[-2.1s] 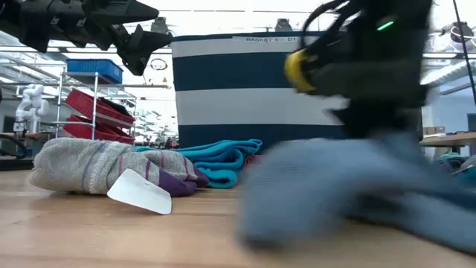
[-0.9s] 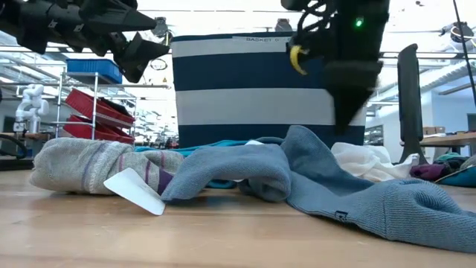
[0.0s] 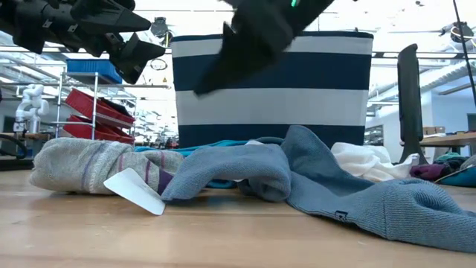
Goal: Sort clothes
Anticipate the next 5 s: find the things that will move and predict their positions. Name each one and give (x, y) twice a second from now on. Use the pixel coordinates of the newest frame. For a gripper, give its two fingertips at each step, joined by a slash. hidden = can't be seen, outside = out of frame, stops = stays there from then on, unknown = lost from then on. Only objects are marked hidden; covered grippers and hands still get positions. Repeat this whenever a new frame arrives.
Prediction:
blue-gray knit socks: (326, 185) (326, 185) (332, 187) (336, 189) stops
teal cloth: (202, 163) (204, 165) (210, 143) (222, 89) (241, 10) (267, 2) hidden hidden hidden hidden hidden
robot's right gripper: (200, 96)/(205, 94) (206, 187)/(206, 173) (223, 197)/(224, 193) (215, 51)/(216, 51) outside outside (303, 52)/(303, 52) (296, 84)/(300, 85) (294, 61)/(303, 64) (263, 51)/(274, 54) (268, 117)/(269, 117)

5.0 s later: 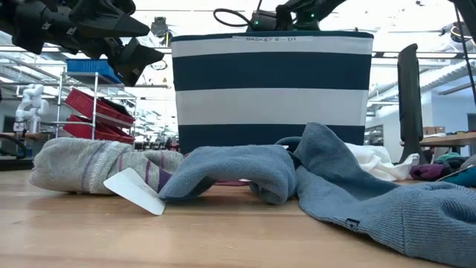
maroon cloth: (237, 168) (237, 168) (237, 168) (237, 168) (236, 168) (235, 167) (234, 167) (233, 165) (233, 161) (224, 109) (217, 33)
robot's left gripper: (164, 57)/(149, 34) (164, 56)/(149, 34) (164, 56)/(149, 34) (159, 50)/(142, 25) stops
robot's right gripper: (268, 117)/(269, 117) (255, 58)/(259, 59) outside outside (240, 83)/(244, 91) (245, 120)/(251, 122) (243, 167)/(252, 155) (223, 171)/(240, 166) (230, 188)/(243, 183) (221, 119)/(221, 119) outside

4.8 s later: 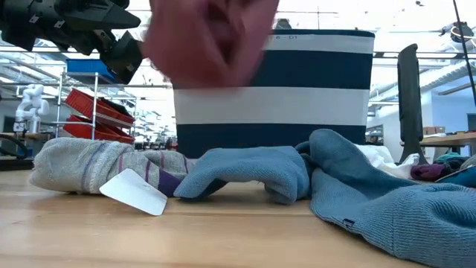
maroon cloth: (211, 36) (226, 28) (242, 20) (269, 45) hidden hidden hidden hidden hidden hidden hidden
robot's left gripper: (157, 51)/(140, 26) (157, 51)/(140, 25) (157, 51)/(140, 25) (157, 51)/(140, 26) (157, 51)/(140, 26) (158, 50)/(140, 26) (158, 50)/(140, 26) (156, 54)/(138, 30) (156, 53)/(139, 29) (156, 53)/(139, 30) (151, 53)/(131, 28)
robot's right gripper: outside outside outside (266, 35)/(266, 35) (275, 64)/(275, 64) (281, 93)/(285, 93) (278, 134)/(282, 133) (275, 116)/(278, 116) (262, 63)/(266, 65) (273, 68)/(281, 69) (266, 45)/(274, 51)

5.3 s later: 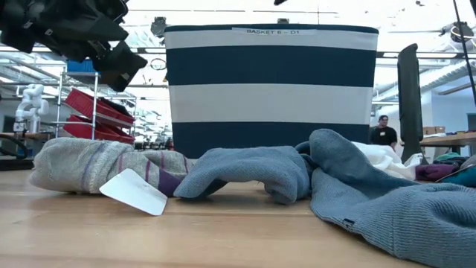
robot's left gripper: (147, 63)/(127, 38) (143, 67)/(123, 42) (122, 127)/(110, 121) (121, 159)/(116, 165) (116, 177)/(116, 178) (118, 92)/(118, 92) outside outside outside outside outside
robot's right gripper: outside/(271, 7) outside outside/(341, 14) (324, 19)/(313, 58) outside/(313, 43) outside outside outside outside outside outside

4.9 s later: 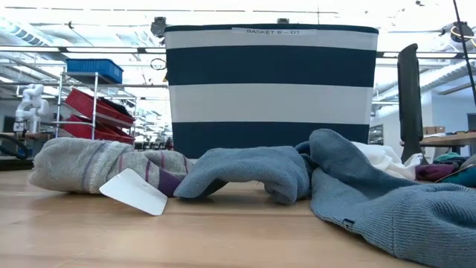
gray and purple socks with tag: (116, 170) (116, 170) (116, 170) (116, 170) (116, 170) (116, 170) (116, 170) (117, 170) (119, 170) (119, 73) (119, 0)
robot's left gripper: outside outside (157, 22)/(152, 5) (159, 27)/(154, 12) (156, 26)/(144, 6) (151, 58)/(125, 32) (121, 126)/(84, 109) (124, 185)/(98, 190) (120, 191)/(105, 196) (106, 123)/(101, 121) outside
robot's right gripper: outside outside (242, 36)/(242, 36) (226, 37)/(231, 42) (232, 24)/(243, 37) outside outside outside/(285, 10) outside outside outside

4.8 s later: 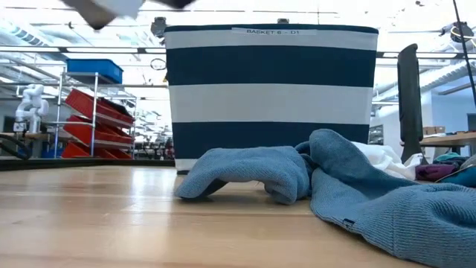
gray and purple socks with tag: (119, 0) hidden hidden hidden hidden (263, 0) hidden hidden hidden hidden hidden
robot's left gripper: (113, 12)/(108, 5) outside outside outside outside outside outside outside outside (194, 1)/outside (279, 84)/(289, 67)
robot's right gripper: outside outside outside outside outside (296, 8)/(296, 8) (309, 63)/(310, 63) (308, 61)/(317, 61) outside/(283, 0) outside outside

